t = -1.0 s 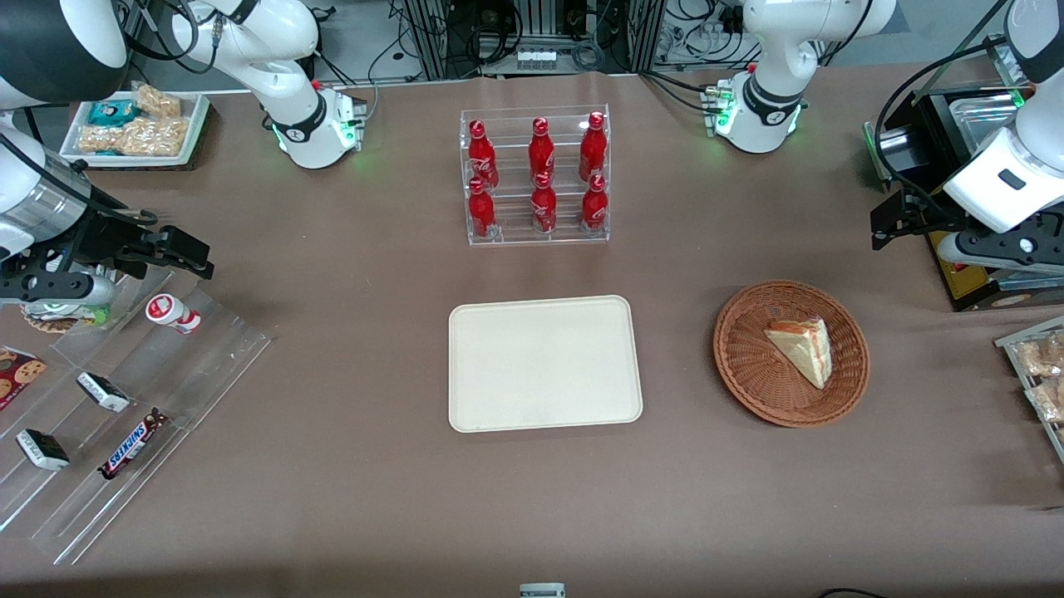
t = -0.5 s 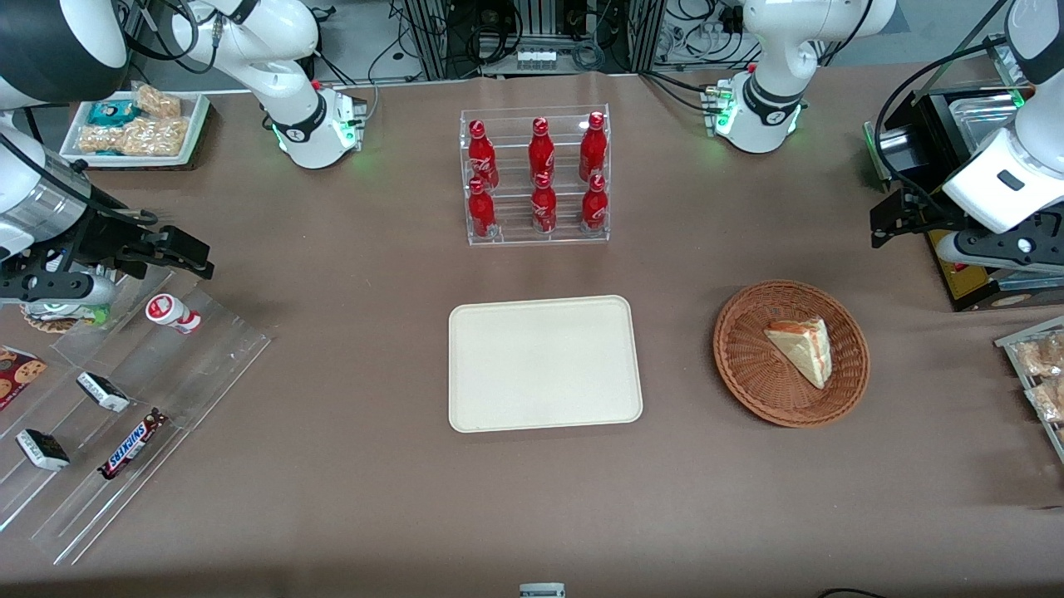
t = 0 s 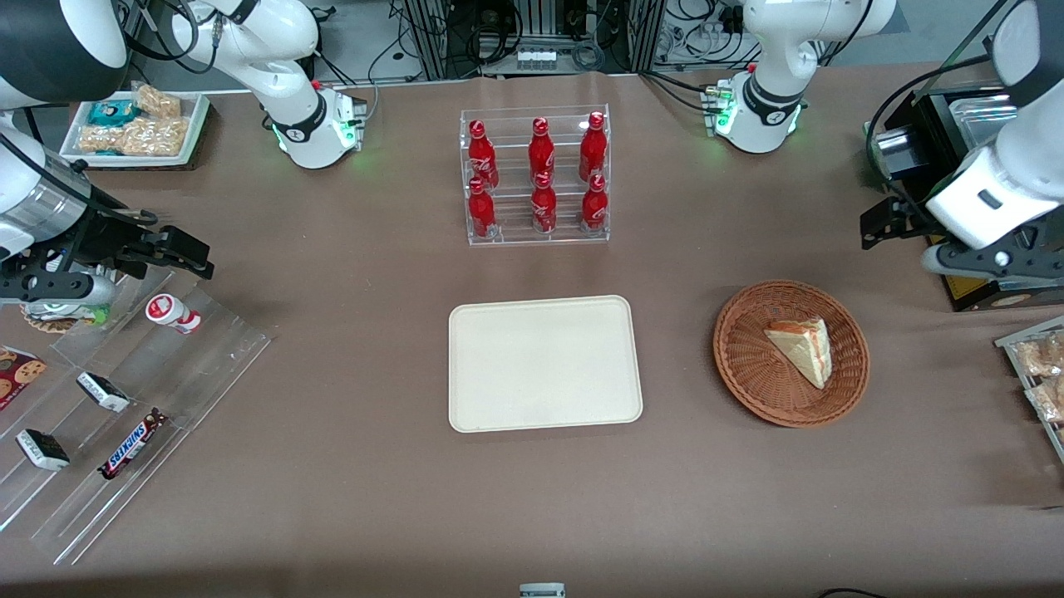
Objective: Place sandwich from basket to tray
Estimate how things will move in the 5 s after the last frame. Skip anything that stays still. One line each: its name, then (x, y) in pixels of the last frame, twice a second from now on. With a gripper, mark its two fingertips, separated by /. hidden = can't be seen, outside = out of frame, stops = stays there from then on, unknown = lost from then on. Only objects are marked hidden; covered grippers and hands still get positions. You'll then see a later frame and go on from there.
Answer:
triangular sandwich: (803, 349) (803, 349) (803, 349) (803, 349) (803, 349) (803, 350) (730, 365) (610, 372) (557, 369) (545, 365) (545, 365)
gripper: (867, 244)/(935, 250) (833, 289)/(890, 293) (807, 317)/(854, 307) (808, 343)/(836, 313) (795, 353)/(817, 325) (801, 346)/(810, 336) (726, 354)/(733, 350) (593, 359)/(600, 357) (546, 350)/(553, 349) (531, 354)/(556, 350) (561, 344)/(614, 332)

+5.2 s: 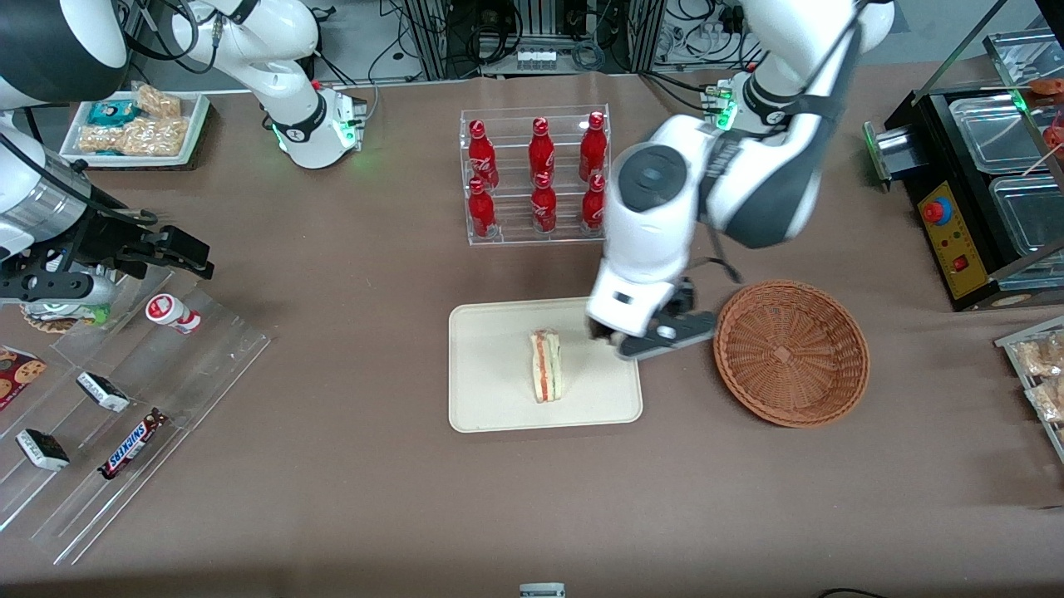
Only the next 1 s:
gripper: (610, 340)/(664, 324) (742, 345)/(797, 326) (840, 296)/(902, 285)

